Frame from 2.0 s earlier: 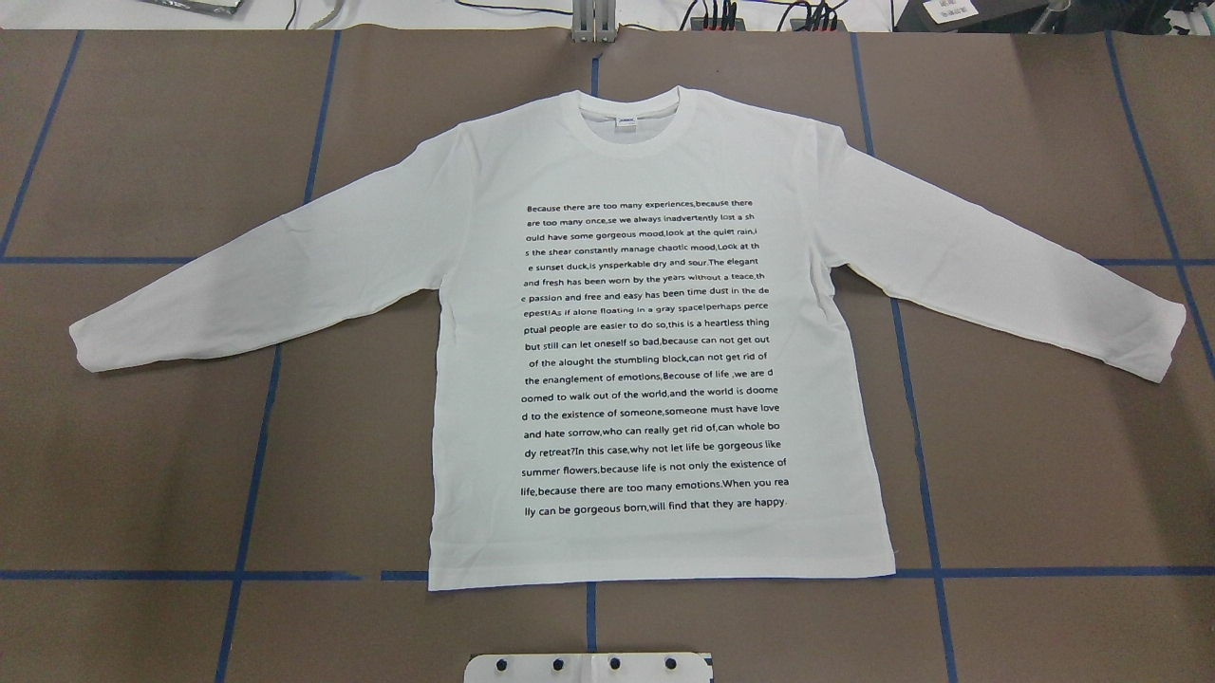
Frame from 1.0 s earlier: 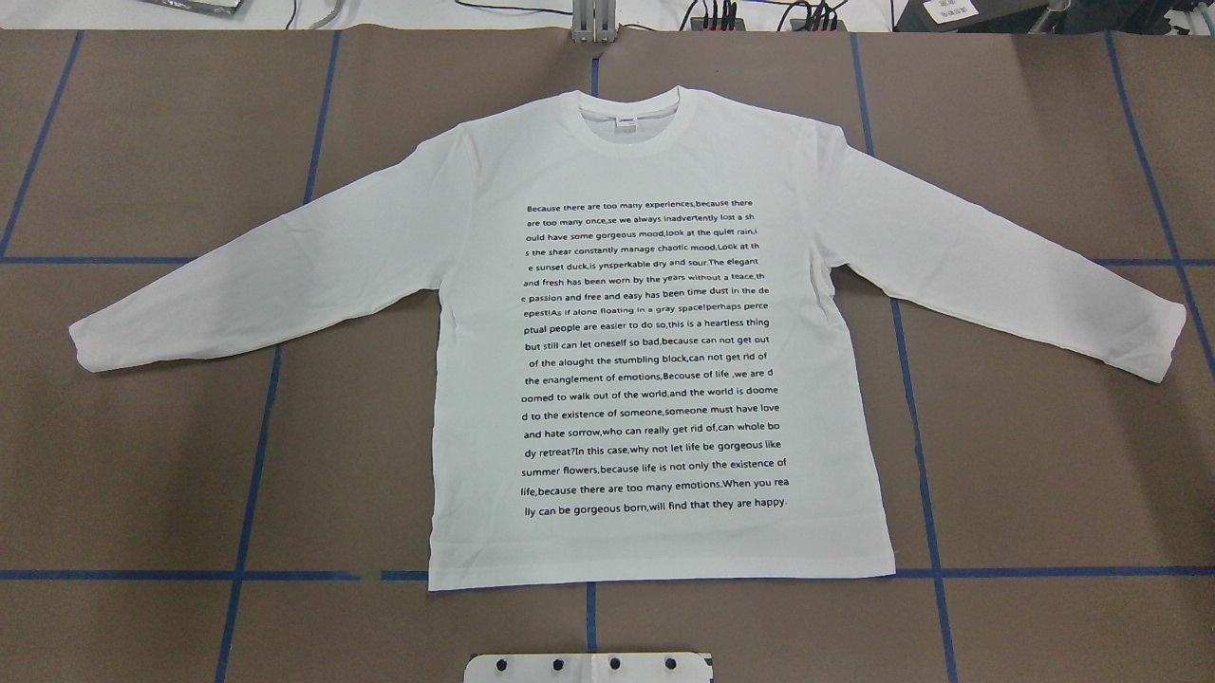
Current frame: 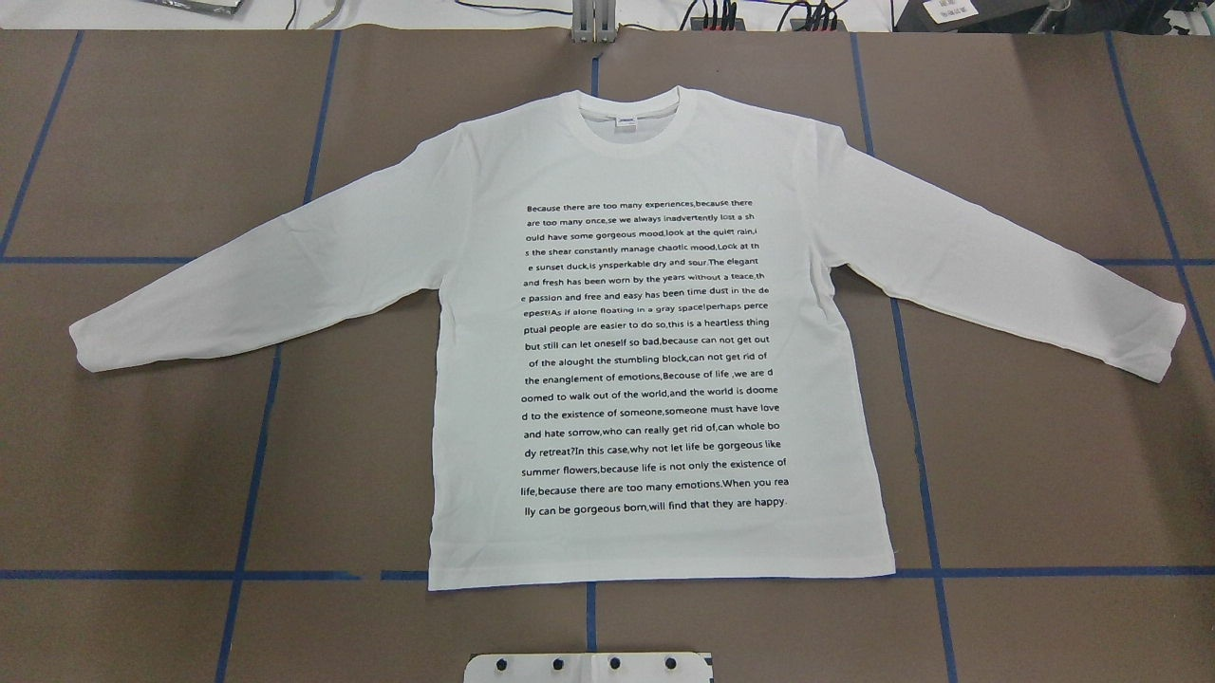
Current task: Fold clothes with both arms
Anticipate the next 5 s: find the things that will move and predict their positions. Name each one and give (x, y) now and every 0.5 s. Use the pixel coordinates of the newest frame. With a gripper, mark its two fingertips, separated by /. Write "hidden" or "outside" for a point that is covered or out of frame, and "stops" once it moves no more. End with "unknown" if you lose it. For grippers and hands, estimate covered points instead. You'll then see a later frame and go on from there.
robot's right gripper: outside (1209, 307)/outside (1170, 312)/outside (1150, 320)/(1207, 306) (1146, 328)/(1200, 314) (1148, 330)/(1193, 319) (1152, 324)/(1172, 319) (1147, 306)/(1149, 306) (1097, 265)/(1099, 265) (992, 169)/(994, 170) (812, 92)/(814, 92)

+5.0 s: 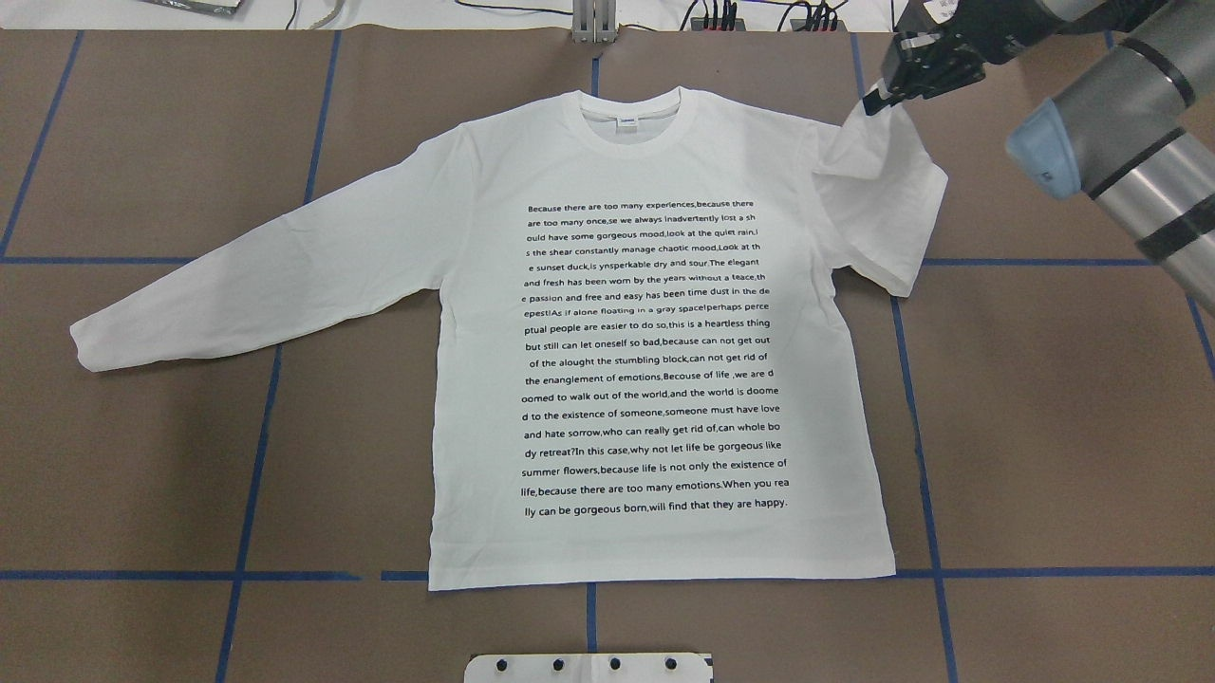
white long-sleeved shirt: (611, 324) (594, 325) (590, 328) stops
robot's left gripper: outside outside outside outside outside outside outside outside/(65, 205) (42, 287)/(107, 281) (55, 330)/(119, 323) (70, 355)/(129, 349)
robot's right gripper: (803, 89)/(805, 89) (621, 42)/(624, 42) (565, 105)/(567, 105) (526, 174)/(529, 174) (476, 185)/(491, 182) (436, 172)/(502, 161) (495, 151)/(565, 142) (664, 143)/(733, 138) (794, 128)/(865, 121) (843, 134)/(913, 126) (848, 139)/(918, 131)

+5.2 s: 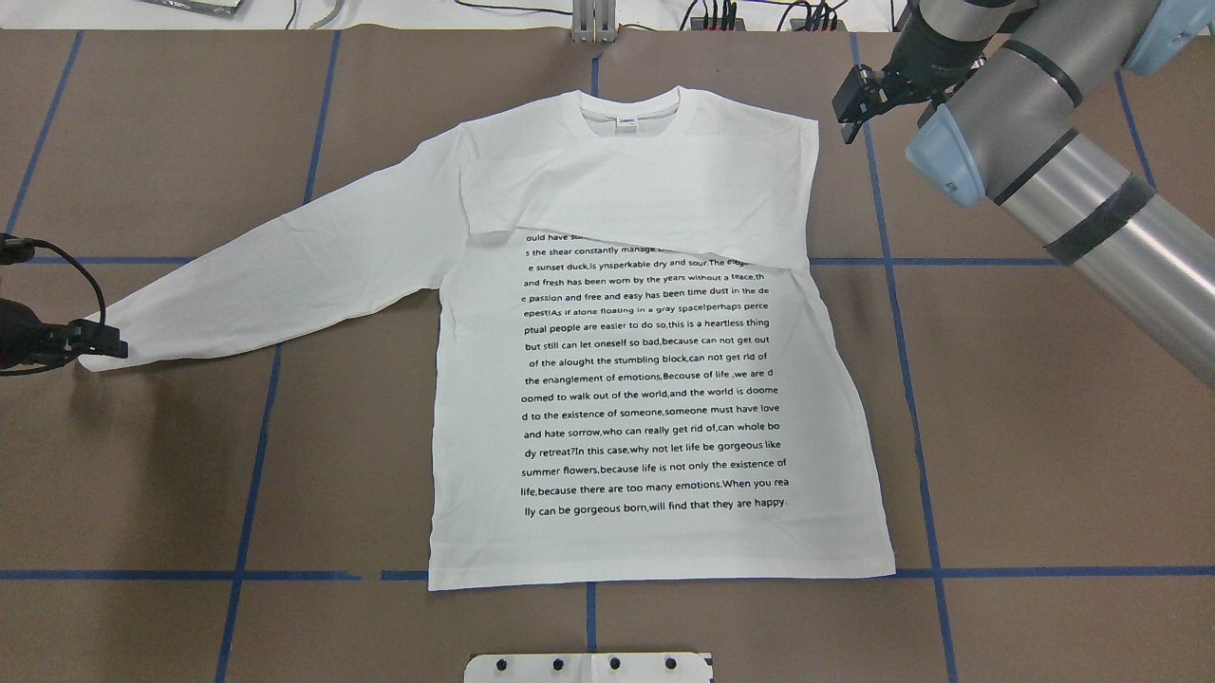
white long-sleeved shirt: (589, 334) (589, 334) (589, 334) (590, 334) (598, 334) (614, 336) (630, 337) (636, 337) stops
robot's left gripper: (65, 359)/(124, 352) (61, 361)/(115, 354) (87, 354)/(112, 351) (116, 340)/(117, 340) (166, 297)/(167, 297) (309, 199)/(310, 199) (468, 105)/(469, 105) (587, 21)/(588, 21) (637, 39)/(638, 38) (670, 113)/(671, 112) (690, 158)/(691, 157)
robot's right gripper: (848, 139)/(918, 132) (849, 141)/(919, 133) (852, 143)/(922, 136) (861, 148)/(930, 141) (912, 168)/(982, 159) (997, 209)/(1066, 197) (1037, 231)/(1104, 217) (1034, 227)/(1101, 213) stops

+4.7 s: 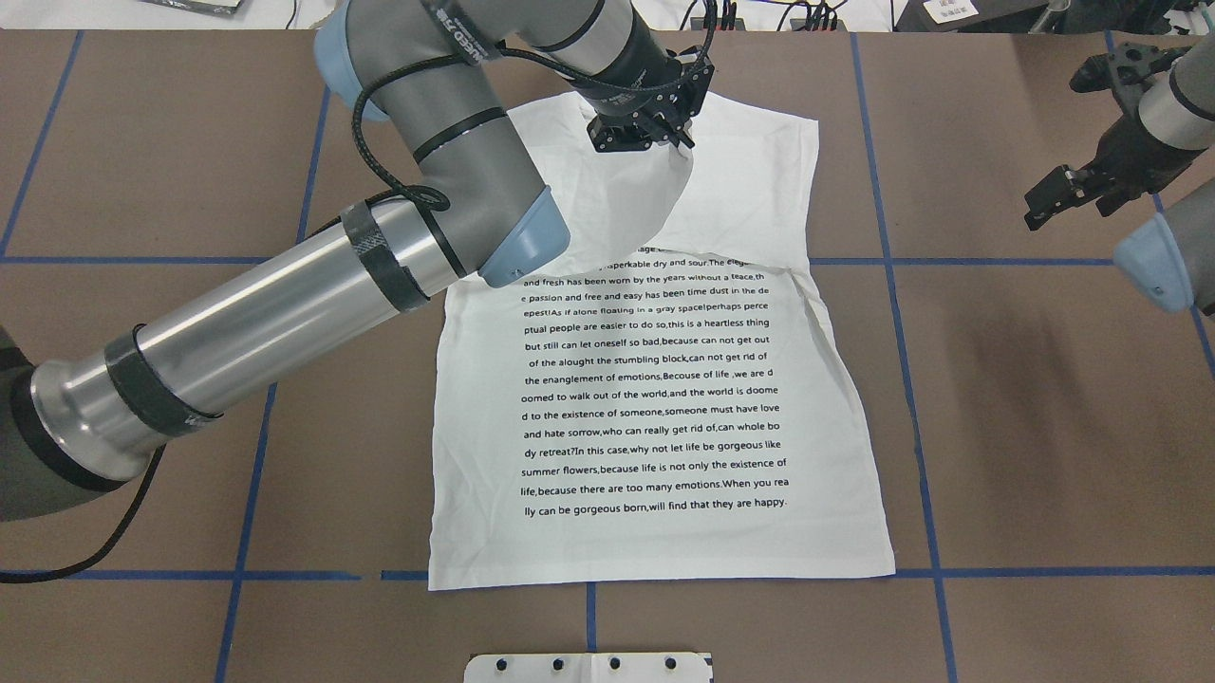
robot's left gripper: (685, 144)/(685, 144) (692, 162)/(693, 161) (736, 201)/(755, 189) (717, 225)/(783, 187) (635, 255)/(702, 224) (483, 312)/(559, 292) (378, 371)/(457, 360) (373, 408)/(451, 397) (377, 419)/(455, 406) stops
robot's right gripper: (1031, 224)/(1098, 210) (1025, 217)/(1092, 203) (1022, 214)/(1088, 200) (1015, 208)/(1081, 193) (1004, 215)/(1068, 205) (972, 293)/(1039, 284) (906, 404)/(976, 399) (860, 480)/(932, 475) (846, 526)/(917, 520) (849, 542)/(913, 536) (851, 548)/(907, 543)

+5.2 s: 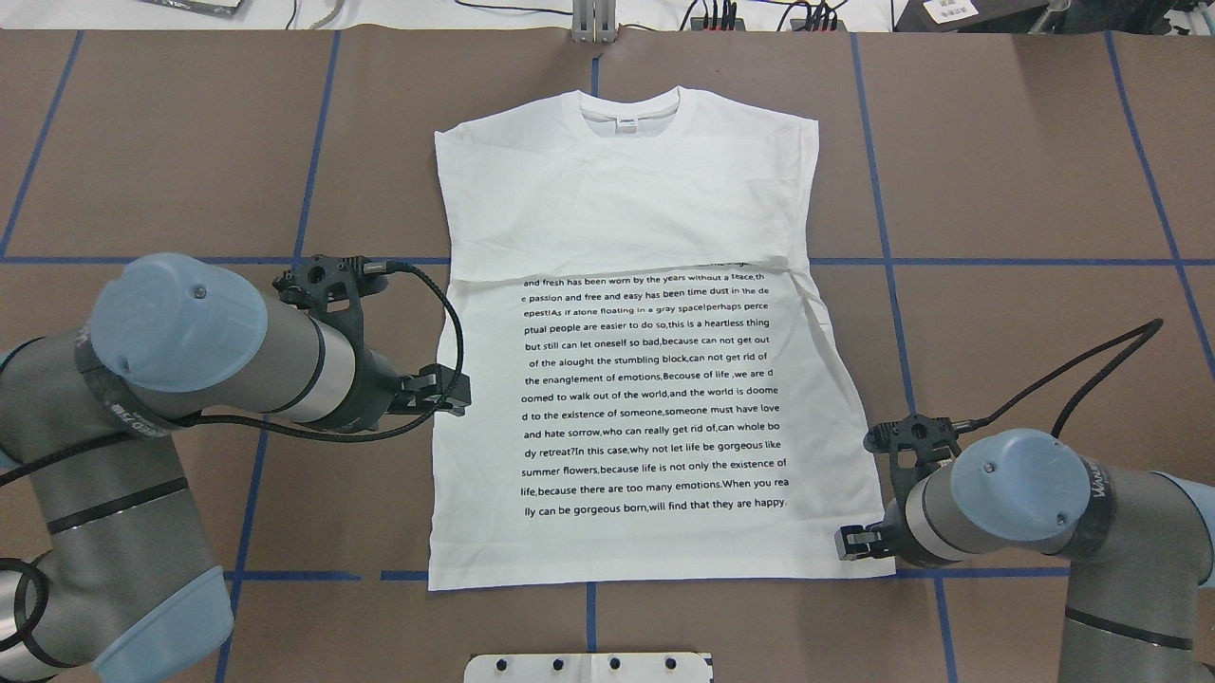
robot's left gripper: (381, 418)/(459, 406) (381, 418)/(460, 406) (382, 418)/(461, 405) (382, 418)/(461, 405) (380, 418)/(458, 406) (379, 482)/(456, 465) (399, 571)/(472, 553) (417, 572)/(477, 557) (427, 571)/(468, 561) (428, 573)/(464, 564) (454, 571)/(458, 570)
robot's right gripper: (852, 550)/(907, 545) (860, 554)/(902, 550) (859, 558)/(901, 554) (859, 560)/(894, 556) (870, 557)/(873, 557) (861, 546)/(863, 546) (855, 528)/(858, 528) (856, 522)/(858, 522) (858, 517)/(860, 517) stops

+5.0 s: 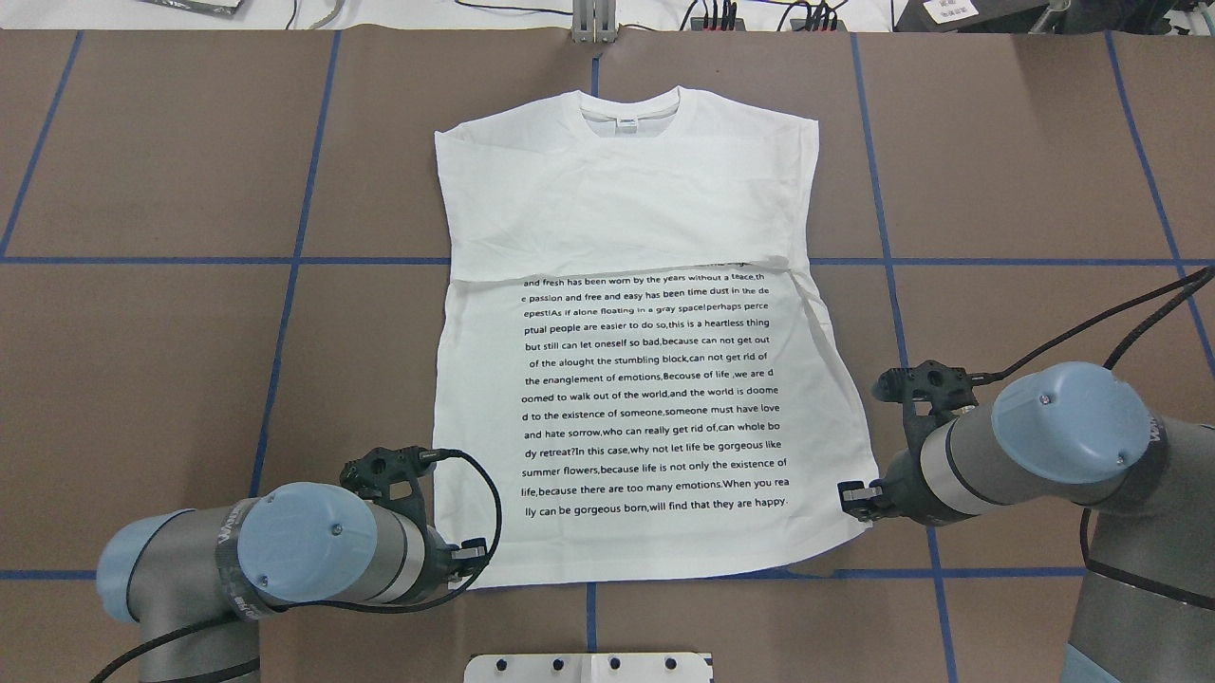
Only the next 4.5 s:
white long-sleeved shirt: (642, 343) (642, 343) (643, 359) (645, 379) (645, 429) (639, 421) (632, 363) (626, 330) (625, 320) (625, 311)
robot's left gripper: (455, 571)/(458, 571) (461, 568)/(464, 567) (449, 578)/(452, 577) (419, 610)/(422, 609) (394, 676)/(398, 675) (392, 621)/(396, 620) (376, 454)/(379, 453) (385, 325)/(388, 324) (396, 261)/(399, 260) (424, 216)/(426, 215)
robot's right gripper: (861, 510)/(864, 510) (866, 498)/(869, 498) (898, 508)/(901, 509) (945, 570)/(948, 570) (976, 625)/(979, 625) (932, 508)/(934, 508) (913, 372)/(916, 372) (868, 258)/(870, 259) (834, 196)/(836, 197) (817, 180)/(819, 180)

